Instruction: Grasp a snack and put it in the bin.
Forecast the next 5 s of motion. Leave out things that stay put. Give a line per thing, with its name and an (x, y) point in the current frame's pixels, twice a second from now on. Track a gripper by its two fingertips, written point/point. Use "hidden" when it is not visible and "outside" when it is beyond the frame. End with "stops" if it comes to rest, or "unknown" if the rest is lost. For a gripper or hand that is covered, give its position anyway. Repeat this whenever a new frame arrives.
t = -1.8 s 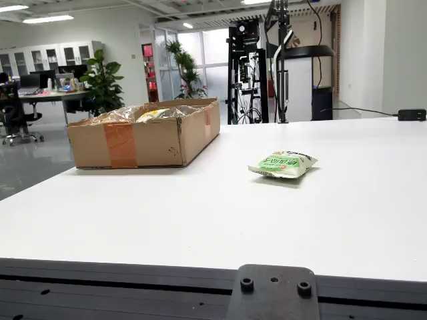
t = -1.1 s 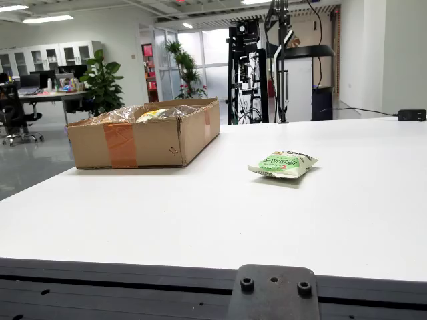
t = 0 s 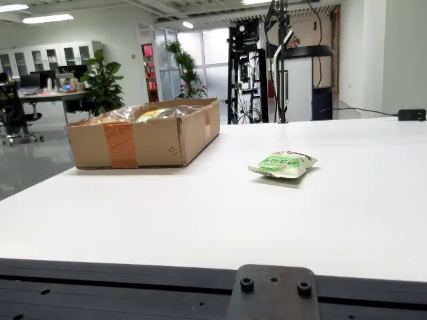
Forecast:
gripper with red fingers: outside (302, 31)/(276, 19) (297, 75)/(272, 65) (296, 112)/(271, 103) (300, 132)/(275, 121) (301, 144)/(277, 131) (293, 159)/(270, 144) (289, 171)/(269, 154) (285, 165)/(275, 155) (288, 142)/(284, 138) (296, 123)/(292, 121)

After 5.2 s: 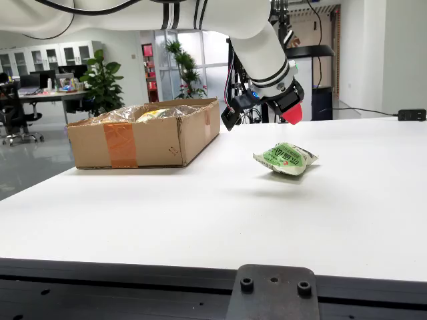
green and white snack bag: (286, 159) (286, 159) (278, 169) (270, 175) (270, 175) (270, 175) (270, 175) (270, 175) (270, 175) (276, 176) (278, 170)
gripper with red fingers: (297, 123)/(294, 121) (290, 141)/(287, 138) (283, 163)/(280, 160) (280, 148)/(277, 144) (302, 134)/(283, 121) (277, 146)/(275, 124) (266, 153)/(282, 135) (255, 160)/(290, 147) (244, 167)/(297, 158) (250, 178)/(302, 177) (259, 183)/(293, 165)

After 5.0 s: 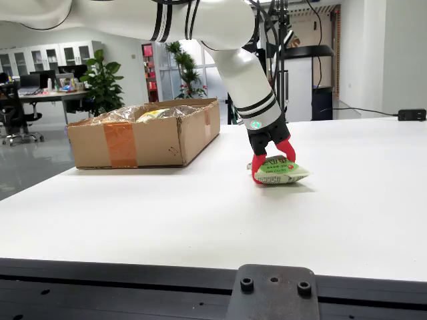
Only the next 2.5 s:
green and white snack bag: (278, 170) (248, 129) (219, 87) (186, 64) (173, 81) (183, 114)
gripper with red fingers: (259, 183)/(293, 165) (238, 141)/(260, 126) (217, 99)/(228, 87) (190, 74)/(193, 64) (174, 79)/(179, 67) (175, 83)/(183, 67)

